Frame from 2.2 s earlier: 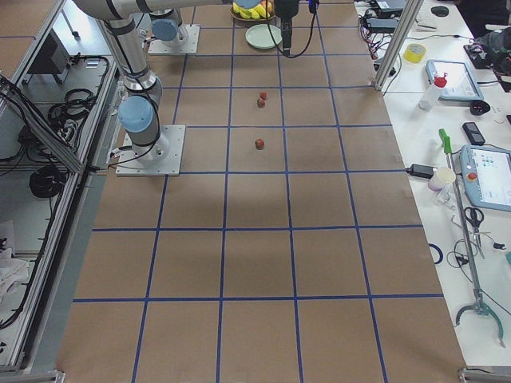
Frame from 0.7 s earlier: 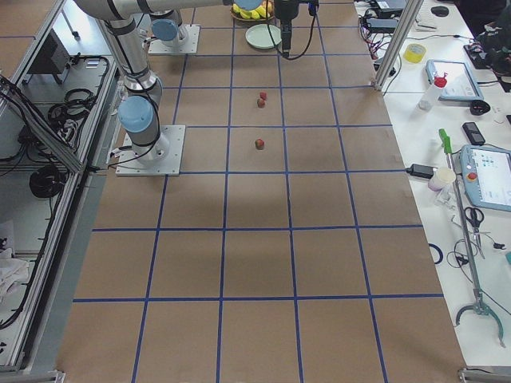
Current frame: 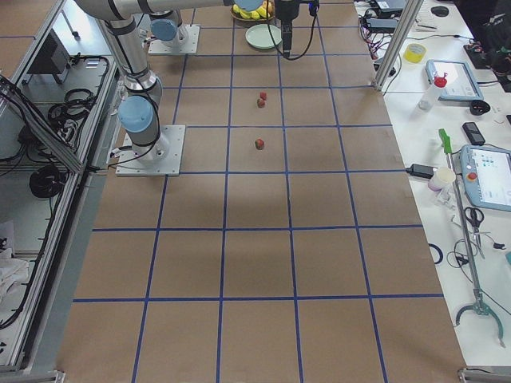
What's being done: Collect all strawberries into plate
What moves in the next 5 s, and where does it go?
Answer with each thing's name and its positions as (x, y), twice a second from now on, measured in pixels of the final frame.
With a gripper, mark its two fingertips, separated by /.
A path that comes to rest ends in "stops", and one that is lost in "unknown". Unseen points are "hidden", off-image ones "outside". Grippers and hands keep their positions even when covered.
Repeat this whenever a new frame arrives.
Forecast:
robot's right gripper: (286, 40)/(287, 56) (286, 41)/(287, 57) (286, 41)/(287, 57) (286, 41)/(286, 56) (286, 40)/(287, 56) (285, 40)/(286, 56) (285, 41)/(286, 56) (285, 41)/(285, 56) (284, 41)/(285, 57) (280, 51)/(282, 67) (282, 75)/(282, 91)

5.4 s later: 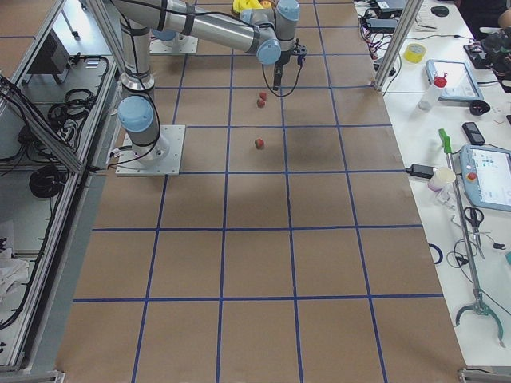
red strawberry: (263, 96) (263, 96) (263, 95) (264, 93) (265, 90) (263, 76) (261, 70) (259, 73) hidden hidden hidden
red strawberry: (261, 103) (261, 103) (261, 103) (261, 103) (261, 103) (261, 103) (261, 103) (261, 103) (261, 103) (261, 103) (261, 92)
robot's right gripper: (277, 76)/(275, 89) (268, 79)/(265, 91) (264, 87)/(261, 98) (263, 90)/(261, 98) (265, 87)/(264, 92) (264, 66)/(263, 71) (259, 67)/(258, 72) (263, 62)/(262, 76) (263, 88)/(263, 102) (262, 98)/(261, 110) (264, 96)/(263, 101)

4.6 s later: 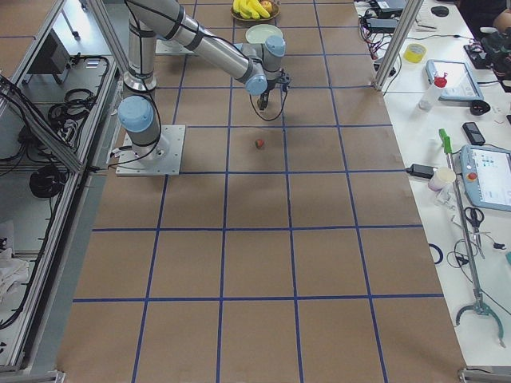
red strawberry: (261, 103) (261, 89) (261, 75) hidden hidden hidden hidden hidden hidden hidden hidden
red strawberry: (259, 144) (259, 144) (259, 144) (259, 144) (259, 144) (259, 144) (259, 144) (260, 144) (262, 139) (267, 110) (269, 85)
robot's right gripper: (262, 99)/(261, 110) (265, 92)/(264, 97) (263, 72)/(261, 77) (261, 71)/(259, 78) (270, 76)/(269, 90) (274, 104)/(276, 118) (265, 128)/(268, 144) (260, 137)/(262, 150) (261, 140)/(262, 146) (271, 107)/(271, 113) (272, 73)/(271, 79)

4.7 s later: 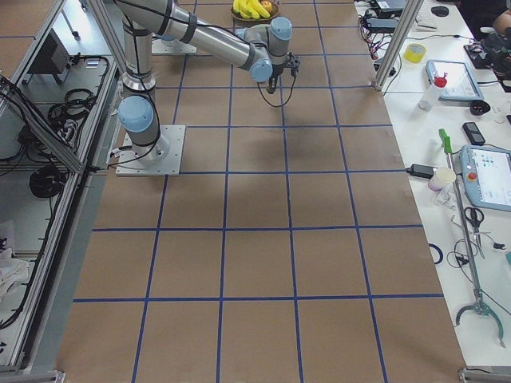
red strawberry: (270, 89) (269, 81) (268, 73) stops
robot's left gripper: outside outside outside outside outside (284, 7)/(285, 16) (282, 41)/(284, 51) (272, 57)/(275, 67) (269, 64)/(272, 73) (267, 69)/(269, 76) (265, 73)/(266, 78)
robot's right gripper: (271, 87)/(271, 93) (271, 68)/(270, 73) (268, 68)/(267, 75) (270, 59)/(270, 73) (279, 48)/(280, 62) (287, 35)/(288, 50) stops

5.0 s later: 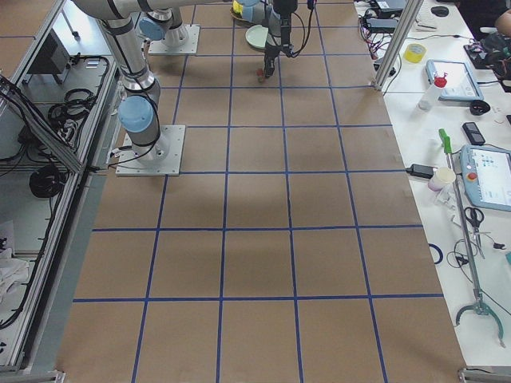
red strawberry: (268, 73) (270, 70) hidden hidden hidden hidden (259, 34) (257, 36) (255, 37) hidden hidden
robot's left gripper: (265, 73)/(266, 78) (267, 71)/(268, 75) (274, 51)/(275, 55) (274, 31)/(274, 35) (265, 30)/(265, 33) (264, 28)/(264, 36) (267, 28)/(267, 39) (264, 46)/(262, 58) (264, 59)/(257, 68) (261, 66)/(254, 75) (260, 70)/(255, 75)

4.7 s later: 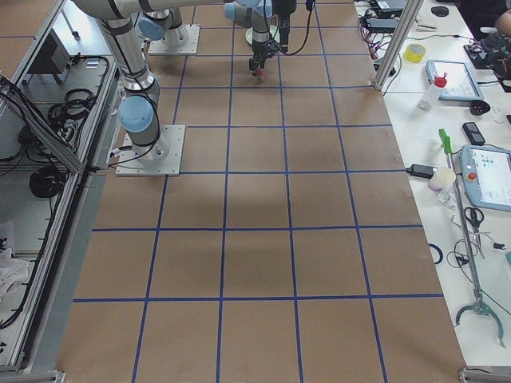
red strawberry: (259, 73) (262, 68) (266, 58) (270, 37) (263, 35) (261, 39) hidden hidden hidden hidden hidden
robot's left gripper: (261, 68)/(253, 76) (260, 71)/(256, 74) (267, 57)/(264, 60) (269, 36)/(267, 40) (260, 35)/(259, 38) (265, 30)/(262, 37) (266, 37)/(267, 47) (258, 54)/(265, 65) (257, 66)/(268, 76) (257, 73)/(266, 81) (258, 78)/(262, 81)

